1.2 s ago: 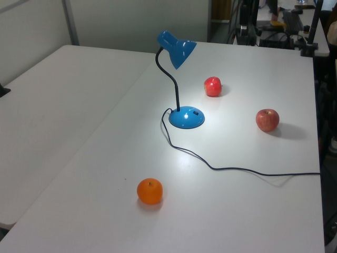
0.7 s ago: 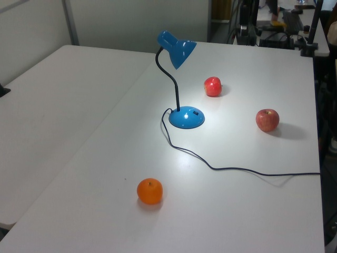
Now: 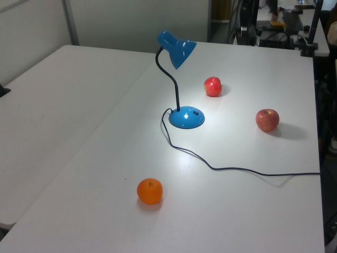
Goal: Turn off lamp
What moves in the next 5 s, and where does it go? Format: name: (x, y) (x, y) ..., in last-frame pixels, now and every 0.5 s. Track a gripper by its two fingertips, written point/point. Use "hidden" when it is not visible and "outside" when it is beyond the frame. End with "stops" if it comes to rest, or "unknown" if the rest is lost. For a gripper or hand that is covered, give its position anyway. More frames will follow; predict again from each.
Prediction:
gripper: (248, 27)/(244, 36) (246, 34)/(246, 35) (245, 37)/(245, 37) (239, 52)/(239, 52) (229, 71)/(229, 71) (215, 93)/(214, 93) (201, 108)/(201, 108) (197, 113)/(197, 113) stops

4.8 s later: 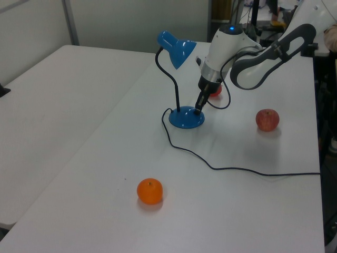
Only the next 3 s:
gripper: (197, 114)/(197, 114) (206, 117)/(206, 117) (220, 105)/(220, 105) (226, 73)/(226, 73) (238, 47)/(238, 47) (244, 37)/(240, 42) (245, 29)/(239, 38)

